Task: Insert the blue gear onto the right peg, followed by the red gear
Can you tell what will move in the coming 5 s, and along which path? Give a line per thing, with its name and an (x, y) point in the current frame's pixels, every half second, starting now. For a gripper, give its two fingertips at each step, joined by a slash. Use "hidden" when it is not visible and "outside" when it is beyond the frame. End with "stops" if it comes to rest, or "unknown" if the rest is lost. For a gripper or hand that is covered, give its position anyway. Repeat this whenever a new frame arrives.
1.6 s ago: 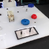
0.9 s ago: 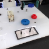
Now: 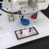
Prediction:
blue gear: (25, 22) (26, 22) (27, 22) (28, 21) (29, 19) (31, 19) (34, 21) (33, 25) (31, 27) (31, 28) (32, 28)
gripper: (15, 21)/(29, 20) (15, 25)/(28, 24) (14, 26)/(27, 24) (16, 25)/(25, 25) (18, 22)/(27, 21) (19, 20)/(29, 19) (21, 23)/(32, 22) (20, 28)/(32, 27) (18, 31)/(29, 30) (17, 31)/(28, 30) (18, 31)/(29, 30)

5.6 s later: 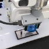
blue gear: (32, 28) (32, 28) (32, 27) (31, 28) (31, 29) (31, 31) (30, 31) stops
gripper: (18, 32)/(29, 31) (18, 32)/(29, 31) (18, 30)/(29, 29) (18, 32)/(29, 30) (17, 33)/(28, 32) (17, 34)/(28, 33) (17, 36)/(28, 35) (16, 34)/(32, 32) (17, 26)/(32, 24) (20, 20)/(34, 19) (25, 18)/(37, 17)

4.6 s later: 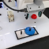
red gear: (34, 16) (34, 16) (34, 16) (35, 16) (35, 16) (36, 16) (38, 14) (38, 13) (37, 13) (35, 15) (34, 19)
gripper: (21, 20)/(34, 19) (25, 18)/(37, 17) (27, 18)/(38, 17) (25, 20)/(36, 19) (26, 20)/(35, 20) (29, 20)/(33, 20) (30, 17)/(35, 16) (30, 16)/(35, 16) (29, 16)/(35, 15) (25, 17)/(32, 16) (22, 22)/(30, 21)

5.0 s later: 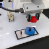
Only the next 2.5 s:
red gear: (34, 19) (33, 25) (32, 27) (32, 27) (31, 27) (31, 27)
gripper: (22, 22)/(30, 21) (21, 28)/(29, 27) (20, 31)/(28, 30) (20, 31)/(28, 30) (20, 29)/(27, 28) (19, 32)/(26, 32)

